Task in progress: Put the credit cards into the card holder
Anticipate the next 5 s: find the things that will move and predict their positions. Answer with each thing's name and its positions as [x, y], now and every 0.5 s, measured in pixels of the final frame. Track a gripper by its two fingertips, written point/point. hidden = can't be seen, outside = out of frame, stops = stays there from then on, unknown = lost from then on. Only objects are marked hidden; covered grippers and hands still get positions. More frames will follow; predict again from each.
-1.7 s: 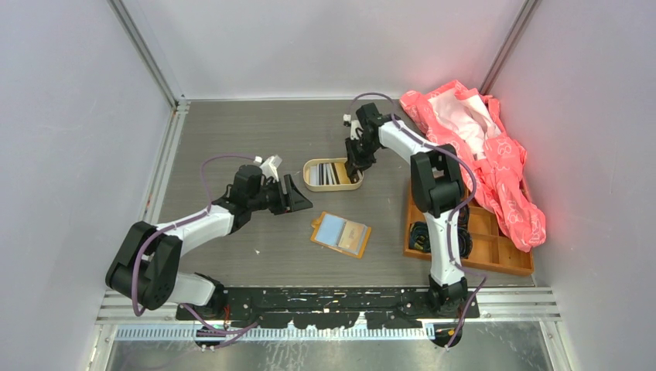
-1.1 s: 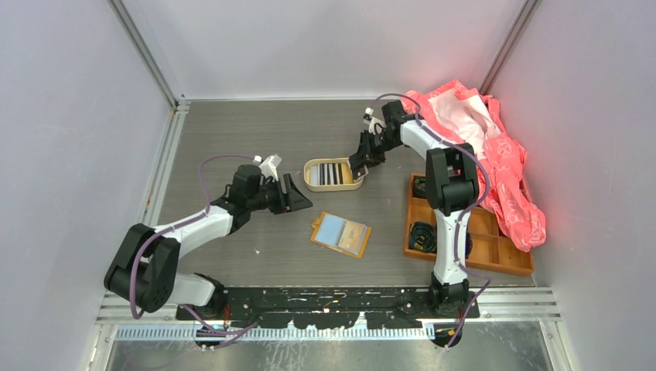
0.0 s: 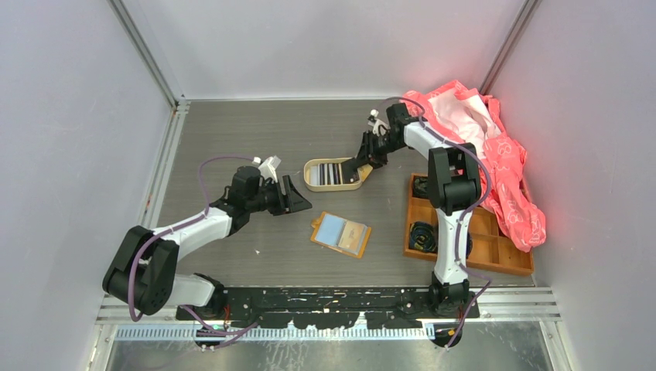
gold credit card: [363, 171] [364, 171] [365, 170] [365, 169] [369, 167] [376, 166] [368, 171] [352, 178] [341, 186] [338, 196] [339, 208]
robot's left gripper: [300, 207]/[311, 204] [300, 206]/[310, 204] [299, 207]/[310, 204] [299, 207]/[310, 205] [299, 206]/[310, 204] [298, 204]/[307, 202] [317, 207]/[322, 211] [337, 193]/[342, 197] [346, 190]/[346, 191] [338, 210]/[338, 210] [338, 216]/[338, 217]
robot's right gripper: [352, 168]/[357, 170] [353, 169]/[358, 171] [358, 167]/[362, 169] [360, 167]/[363, 169] [366, 167]/[367, 168] [376, 167]/[377, 167] [362, 175]/[362, 175] [345, 178]/[346, 178] [342, 183]/[343, 182] [345, 199]/[346, 193] [342, 205]/[342, 205]

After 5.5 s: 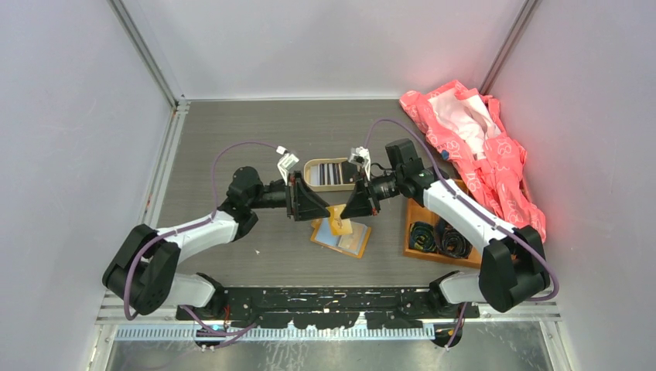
gold credit card: [339, 219] [339, 223] [334, 228] [326, 232] [322, 232] [324, 230] [326, 227] [330, 225] [332, 224] [334, 225] [332, 230]
robot's left gripper: [330, 208]/[330, 213] [333, 216]/[333, 219] [333, 220]/[333, 220] [321, 229]/[322, 229] [317, 224]/[318, 224] [318, 224]/[318, 224] [322, 221]/[322, 221] [324, 219]/[324, 219] [327, 217]/[327, 217] [327, 219]/[328, 219] [325, 224]/[325, 224]
robot's right gripper: [341, 215]/[341, 215] [340, 218]/[340, 218] [346, 223]/[346, 214] [349, 258]/[348, 257] [354, 262]/[354, 262] [365, 252]/[365, 251] [371, 239]/[371, 238] [372, 238]/[372, 236] [373, 236]/[373, 234] [368, 237]/[366, 221] [367, 241]/[365, 223]

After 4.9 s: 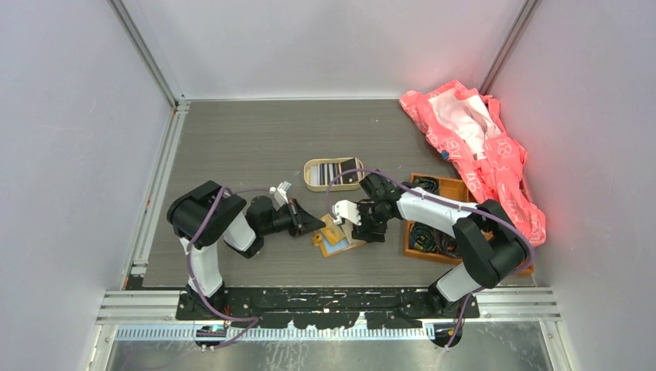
gold credit card: [332, 230] [333, 231] [334, 232] [335, 234] [337, 235] [338, 236] [341, 236] [342, 236] stops

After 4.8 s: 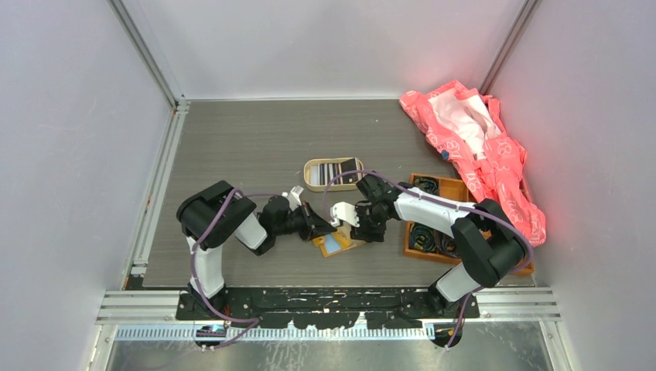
gold credit card: [345, 236] [346, 235] [348, 234] [350, 234] [352, 234] hidden hidden hidden hidden [347, 212] [348, 212]
robot's left gripper: [336, 229]/[336, 229] [337, 229]/[338, 228] [339, 228]/[340, 227] [342, 226]/[342, 225] [342, 227]/[343, 226] [342, 227]/[343, 226] [343, 227]/[344, 226] [343, 227]/[344, 225] [343, 228]/[345, 225] [339, 230]/[342, 227] [324, 221]/[326, 220]
robot's right gripper: [367, 241]/[365, 226] [367, 241]/[365, 226] [367, 241]/[365, 226] [367, 241]/[365, 223] [358, 240]/[356, 223] [336, 237]/[336, 236] [338, 236]/[338, 235] [346, 232]/[346, 231] [352, 227]/[352, 226] [356, 221]/[359, 209] [351, 224]/[358, 200]

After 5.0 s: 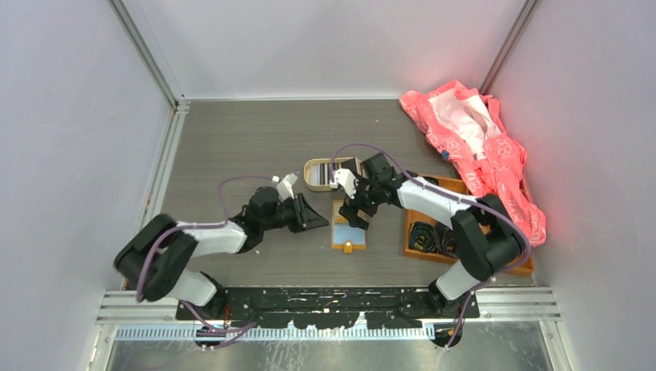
gold credit card: [347, 212] [348, 214] [348, 213] [353, 213] [353, 213] [353, 213] [354, 214] [354, 218] [351, 223] [347, 229] [345, 231]
orange card holder: [348, 224] [348, 225] [348, 224] [349, 225] [349, 226] [349, 226] [350, 226] [348, 229] [342, 234] [336, 236] [334, 237]
robot's left gripper: [325, 223]/[328, 222] [289, 217]/[305, 219] [293, 230]/[308, 230] [298, 232]/[311, 231] [305, 250]/[315, 247] [321, 259]/[335, 262] [323, 242]/[337, 253] [334, 243]/[339, 247] [326, 229]/[327, 229] [300, 227]/[317, 240] [302, 240]/[315, 255]
robot's right gripper: [351, 224]/[358, 200] [348, 224]/[353, 199] [346, 222]/[350, 203] [347, 225]/[357, 207] [360, 214]/[370, 191] [362, 215]/[369, 201] [361, 221]/[368, 212] [361, 224]/[367, 217] [358, 232]/[362, 227] [351, 236]/[355, 230] [350, 232]/[354, 224]

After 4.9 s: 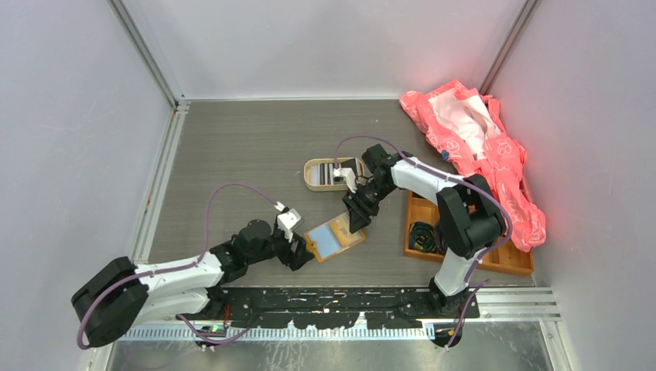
robot's left gripper: [301, 238]/[314, 254] [314, 244]/[316, 247] [320, 230]/[321, 231] [343, 223]/[344, 224] [355, 226]/[355, 227] [351, 221]/[358, 230] [334, 218]/[343, 228] [311, 241]/[323, 244] [321, 235]/[332, 233] [329, 232]/[335, 229] [332, 232]/[336, 231]
robot's right gripper: [350, 232]/[354, 224] [351, 232]/[355, 224] [360, 224]/[362, 221] [349, 230]/[351, 229] [356, 219]/[358, 219] [357, 206]/[358, 206] [347, 224]/[348, 222] [336, 234]/[336, 231] [346, 230]/[347, 228] [349, 232]/[350, 230] [349, 226]/[350, 224]

